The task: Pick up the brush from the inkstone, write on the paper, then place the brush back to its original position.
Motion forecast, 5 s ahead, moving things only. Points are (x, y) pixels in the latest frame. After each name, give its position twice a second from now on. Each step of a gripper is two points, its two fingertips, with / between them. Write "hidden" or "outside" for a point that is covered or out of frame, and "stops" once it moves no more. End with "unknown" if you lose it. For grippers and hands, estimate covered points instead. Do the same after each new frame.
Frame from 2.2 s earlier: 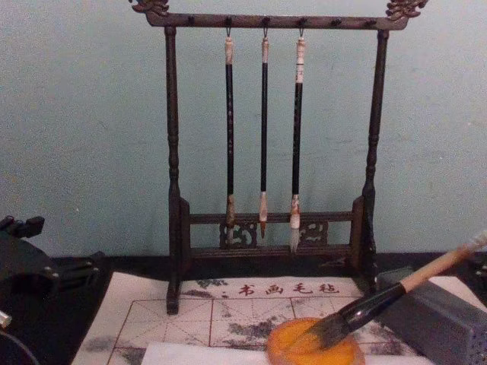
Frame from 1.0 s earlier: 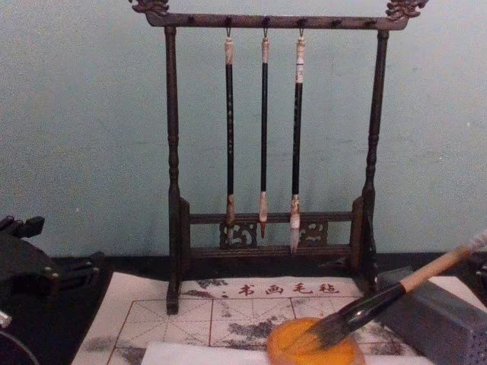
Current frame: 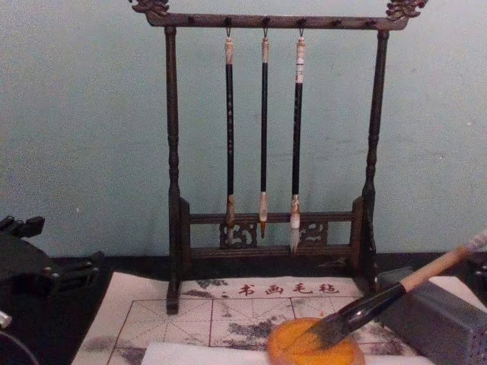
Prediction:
right gripper: (485, 247)/(461, 259) (480, 250)/(464, 261) (471, 250)/(466, 263) (472, 249)/(467, 263) (469, 245)/(466, 262) (463, 240)/(465, 261) (453, 236)/(464, 259) (450, 229)/(464, 256) (449, 227)/(463, 255) stops

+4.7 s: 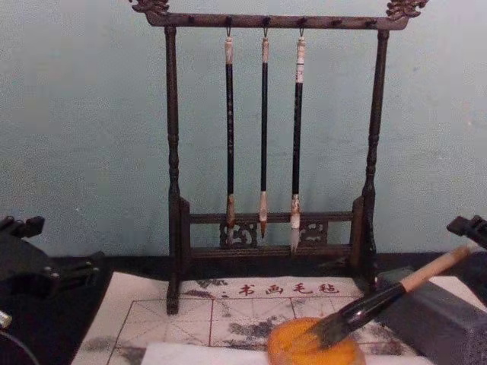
large wooden-handled calligraphy brush: (383, 298) (383, 298) (383, 298) (383, 298) (383, 298) (383, 298) (383, 298) (384, 298) (385, 297) (390, 293) (391, 282)
right gripper: (449, 226)/(463, 254) (446, 227)/(460, 254) (445, 226)/(460, 254) (446, 230)/(460, 254) (448, 234)/(460, 255) (449, 238)/(460, 255) (451, 240)/(462, 256) (454, 242)/(463, 256) (457, 243)/(464, 256) (462, 237)/(469, 249) (465, 226)/(472, 239)

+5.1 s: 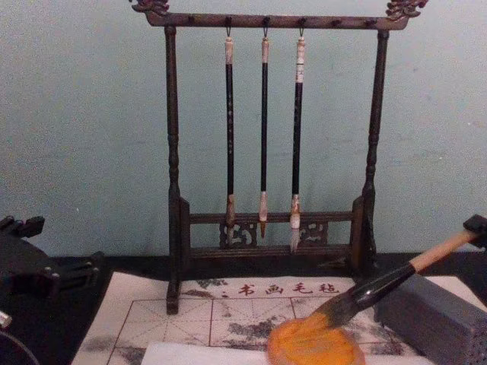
large wooden-handled calligraphy brush: (391, 279) (392, 262) (387, 263) (387, 268) (397, 282) (406, 298) (408, 300) (409, 300) (413, 312) (418, 323) (422, 335)
right gripper: (466, 224)/(473, 236) (469, 208)/(475, 222) (464, 204)/(470, 218) (463, 203)/(471, 218) (471, 211)/(479, 227) (479, 224)/(485, 239) (479, 226)/(485, 241) (480, 226)/(485, 242) outside outside outside

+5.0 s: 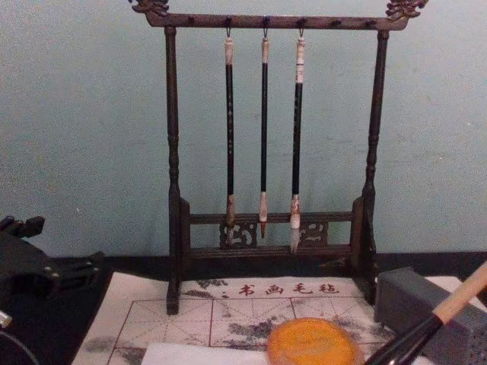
large wooden-handled calligraphy brush: (422, 335) (424, 348) (426, 362) (429, 363) (435, 363) (450, 360) (468, 360) (477, 361) (475, 354) (467, 340) (458, 328)

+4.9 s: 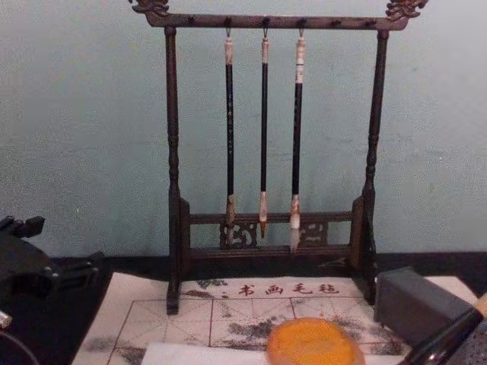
large wooden-handled calligraphy brush: (460, 329) (454, 325) (443, 313) (428, 294) (411, 279) (395, 275) (389, 280) (388, 287) (387, 292) stops
right gripper: outside outside outside outside outside (471, 214)/(479, 229) (464, 222)/(471, 237) (461, 231)/(468, 245) (458, 237)/(466, 251) (459, 241)/(466, 254) (459, 243)/(466, 256)

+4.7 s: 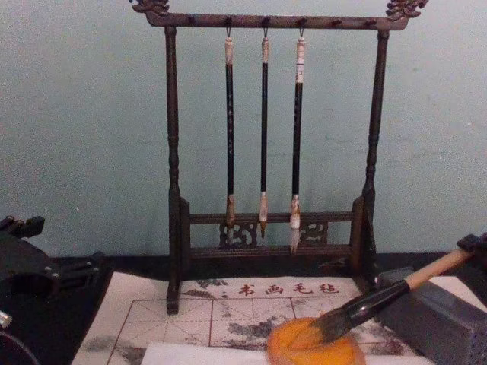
right gripper: (460, 243)/(466, 255) (459, 243)/(466, 256) (459, 244)/(466, 257) (456, 239)/(466, 257) (453, 228)/(467, 254) (456, 220)/(471, 250) (460, 217)/(476, 247) outside outside outside outside

